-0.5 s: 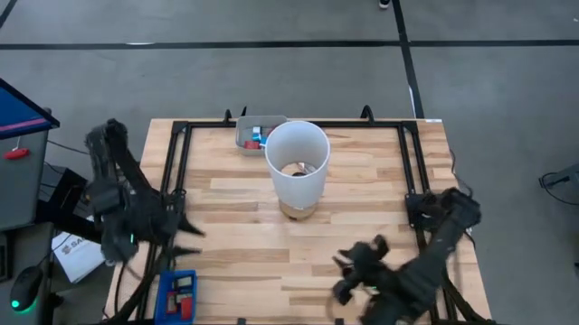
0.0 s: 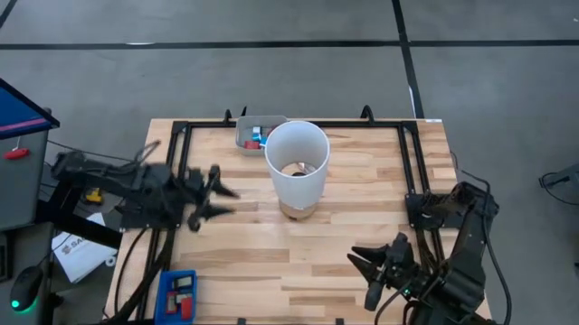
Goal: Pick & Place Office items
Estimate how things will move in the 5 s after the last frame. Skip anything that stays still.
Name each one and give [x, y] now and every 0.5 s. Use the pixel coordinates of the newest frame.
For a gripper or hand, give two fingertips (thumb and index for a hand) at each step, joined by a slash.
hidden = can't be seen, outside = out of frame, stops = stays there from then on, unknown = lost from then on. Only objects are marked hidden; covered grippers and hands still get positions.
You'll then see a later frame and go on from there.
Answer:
robot's left gripper: [240, 202]/[235, 215] [214, 187]/[210, 196] [221, 194]/[218, 203] [230, 198]/[228, 206] [233, 202]/[232, 210] stops
robot's right gripper: [347, 254]/[351, 248] [342, 254]/[346, 249] [335, 245]/[340, 240] [334, 243]/[338, 239] [286, 239]/[289, 233] [274, 244]/[270, 237] [316, 230]/[312, 223] [353, 212]/[351, 206] [361, 208]/[359, 202] stops

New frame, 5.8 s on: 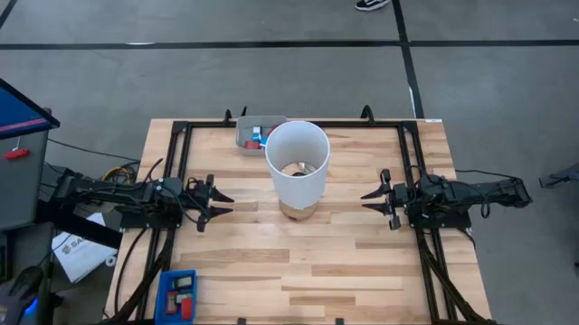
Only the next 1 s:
gloved human hand: [6, 288]/[26, 283] [3, 285]/[17, 271] [2, 286]/[18, 272]

